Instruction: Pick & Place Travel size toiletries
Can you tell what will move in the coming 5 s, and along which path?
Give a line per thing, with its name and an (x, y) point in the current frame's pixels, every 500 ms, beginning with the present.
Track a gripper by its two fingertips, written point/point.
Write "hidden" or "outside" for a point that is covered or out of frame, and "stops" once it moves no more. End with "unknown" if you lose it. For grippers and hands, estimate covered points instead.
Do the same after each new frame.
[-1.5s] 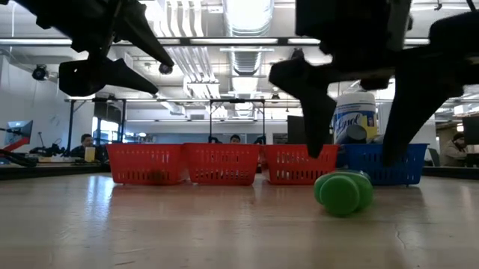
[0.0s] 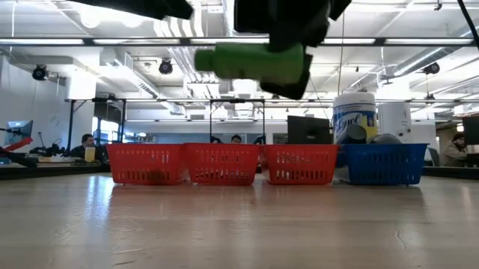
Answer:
green travel-size bottle: (251, 63) (230, 36) (230, 20) (230, 13) (225, 17) (196, 49) (145, 84) (151, 129) (149, 147) (152, 163) (152, 163)
robot's left gripper: (189, 14)/(167, 12) (217, 0)/(199, 7) (221, 5)/(208, 15) (221, 7)/(208, 17) (219, 10)/(210, 16) (196, 45)/(190, 49) (136, 86)/(147, 80) (148, 127)/(159, 124) (144, 148)/(163, 142) (181, 64)/(195, 45) (213, 30)/outside
robot's right gripper: (278, 57)/(275, 75) (254, 27)/(252, 47) (256, 8)/(254, 31) outside/(247, 19) outside/(247, 18) outside/(262, 26) outside/(307, 20) (308, 19)/(325, 44) (313, 12)/(328, 40) outside/(339, 7) outside

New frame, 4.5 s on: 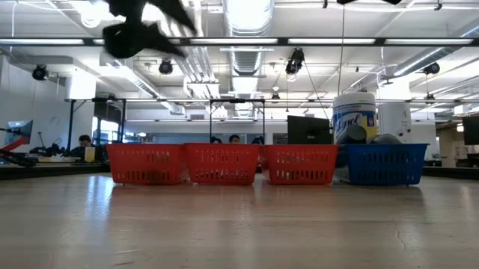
robot's left gripper: (181, 64)/(195, 45) (213, 30)/outside (190, 74)/(197, 59) (155, 74)/(166, 71) (167, 64)/(176, 56) (164, 66)/(173, 57) (122, 60)/(130, 54) (88, 77)/(99, 72) (87, 85)/(98, 79) stops
robot's right gripper: outside/(339, 7) outside (326, 12)/(331, 30) (351, 31)/(360, 43) (354, 25)/(365, 40) (353, 24)/(365, 42) (352, 24)/(366, 43) (353, 24)/(365, 42) (352, 25)/(366, 43) (353, 26)/(365, 42) (352, 20)/(360, 36)

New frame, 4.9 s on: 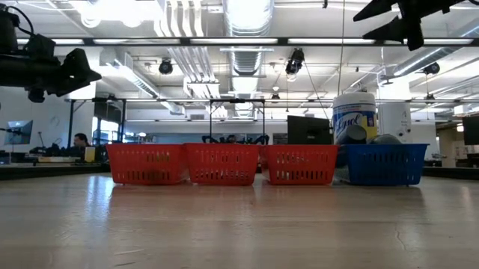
robot's right gripper: (352, 24)/(361, 39) outside outside (408, 64)/(429, 63) (407, 100)/(433, 100) stops

